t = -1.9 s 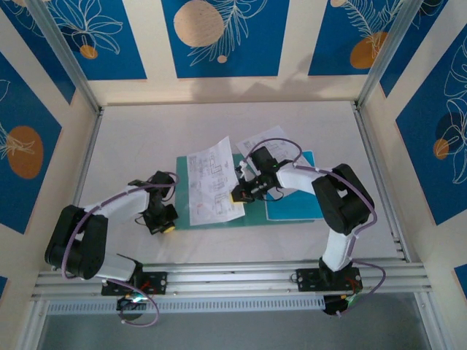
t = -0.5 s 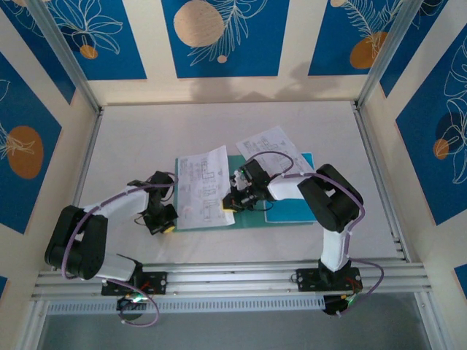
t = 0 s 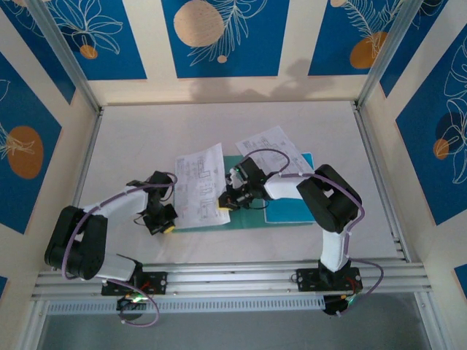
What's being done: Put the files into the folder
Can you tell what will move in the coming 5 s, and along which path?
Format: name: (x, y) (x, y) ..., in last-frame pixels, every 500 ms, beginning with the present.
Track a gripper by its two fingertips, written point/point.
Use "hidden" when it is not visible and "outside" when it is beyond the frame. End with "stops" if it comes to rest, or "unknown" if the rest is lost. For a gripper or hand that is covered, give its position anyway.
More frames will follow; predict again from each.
white printed sheet: (200, 188) (203, 190) (204, 190) (204, 191) (204, 192) (204, 193) (204, 193) (206, 194) (210, 197) stops
robot's left gripper: (171, 229)/(171, 229) (171, 229)/(171, 229) (171, 229)/(171, 229) (171, 230)/(171, 230) (171, 230)/(171, 230) (171, 229)/(171, 229) (175, 214)/(175, 214) (200, 216)/(200, 216) (217, 222)/(217, 222) stops
robot's right gripper: (218, 207)/(218, 207) (219, 207)/(225, 209) (225, 206)/(228, 207) (225, 208)/(225, 208) (224, 209)/(225, 209) (223, 210)/(224, 210) (232, 199)/(246, 203) (263, 196)/(264, 196) (261, 194)/(262, 195) (257, 192)/(258, 193) (256, 197)/(257, 197)

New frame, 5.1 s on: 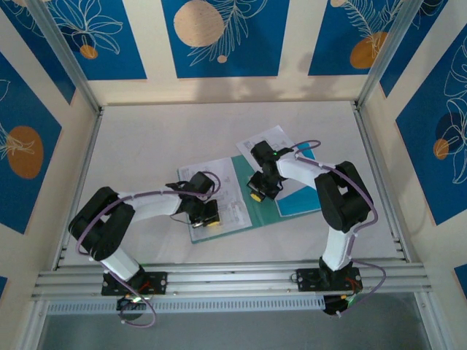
robot's right gripper: (256, 197)/(256, 198) (256, 197)/(256, 197) (256, 198)/(256, 199) (256, 198)/(257, 198) (256, 198)/(257, 199) (257, 198)/(257, 198) (263, 181)/(263, 181) (258, 183)/(271, 192) (248, 181)/(259, 196) (236, 152)/(243, 164) (247, 139)/(255, 149)

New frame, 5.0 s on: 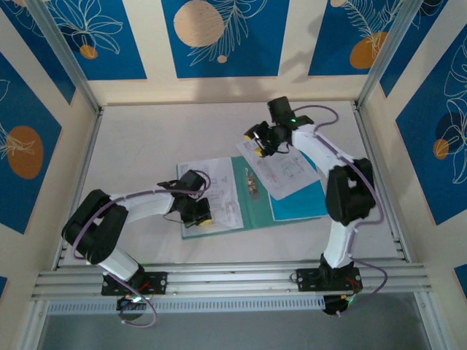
white printed sheet with red mark: (277, 161) (277, 161) (277, 161) (281, 169) (286, 180) (292, 188) (299, 196) (298, 199) (296, 198) (295, 197) (295, 194)
robot's left gripper: (208, 221)/(208, 221) (202, 216)/(204, 215) (267, 211)/(270, 210) (271, 219)/(271, 219) (271, 218)/(271, 218) (271, 218)/(271, 218) (271, 218)/(271, 218) (270, 218)/(270, 218) (266, 207)/(270, 206) (259, 214)/(260, 214) (258, 217)/(258, 217)
robot's right gripper: (248, 139)/(255, 150) (286, 174)/(291, 180) (285, 177)/(289, 182) (289, 185)/(293, 190) (299, 207)/(302, 212) (299, 191)/(302, 197) (309, 202)/(312, 207) (308, 200)/(312, 209) (287, 205)/(294, 214) (281, 208)/(287, 216) (281, 205)/(286, 214)

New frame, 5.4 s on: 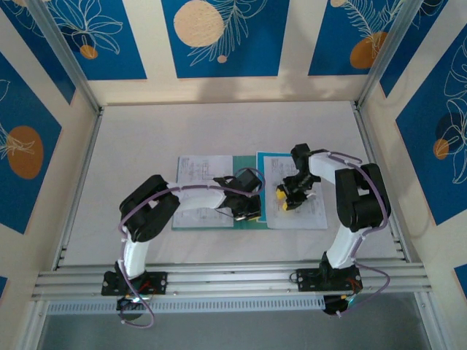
white printed sheet with red mark: (294, 192) (289, 189) (288, 187) (286, 185) (286, 184) (286, 185) (285, 186) (283, 187) (282, 188) stops
robot's right gripper: (280, 199)/(284, 207) (275, 196)/(279, 204) (274, 194)/(278, 202) (272, 191)/(276, 199) (272, 192)/(276, 199) (271, 192)/(275, 200) (271, 191)/(275, 200) (272, 163)/(282, 178) (279, 173)/(291, 187) (279, 187)/(290, 199) (277, 196)/(286, 206)

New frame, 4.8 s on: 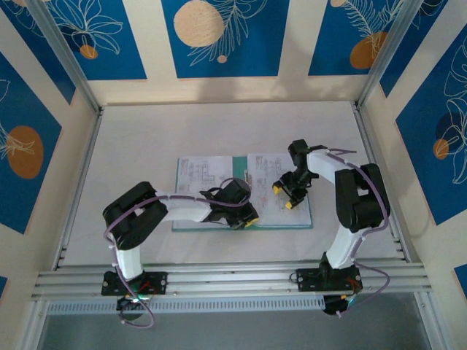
robot's left gripper: (254, 221)/(257, 219) (254, 222)/(257, 219) (255, 221)/(255, 221) (256, 223)/(256, 223) (257, 223)/(257, 223) (255, 224)/(259, 220) (248, 226)/(260, 218) (239, 220)/(248, 215) (219, 215)/(219, 215) (217, 220)/(217, 220) (217, 220)/(217, 220)
robot's right gripper: (277, 194)/(287, 205) (276, 196)/(286, 207) (275, 197)/(285, 207) (272, 179)/(286, 191) (277, 175)/(291, 188) (278, 176)/(291, 190) (274, 176)/(288, 189) (262, 170)/(272, 178) (253, 166)/(253, 166) (247, 168)/(248, 168) (247, 168)/(247, 168)

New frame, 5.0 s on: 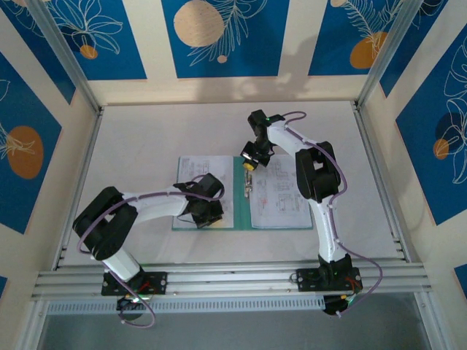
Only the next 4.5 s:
green folder: (242, 192) (243, 192) (245, 191) (253, 186) (258, 185) stops
white printed sheet: (205, 191) (206, 191) (207, 191) (217, 191) (224, 194) stops
white printed sheet with red mark: (279, 191) (280, 190) (282, 189) (289, 180) (292, 175) stops
blue notebook: (279, 192) (280, 191) (282, 190) (289, 181) (292, 176) stops
robot's left gripper: (217, 220)/(217, 220) (218, 220)/(218, 220) (220, 219)/(220, 219) (231, 217)/(231, 217) (251, 219)/(252, 218) (243, 219)/(247, 217) (238, 220)/(240, 218) stops
robot's right gripper: (247, 168)/(247, 168) (246, 167)/(246, 168) (245, 182)/(246, 182) (266, 178)/(271, 183) (273, 172)/(278, 183) (264, 172)/(269, 181) (263, 177)/(266, 184) (265, 180)/(268, 185) stops

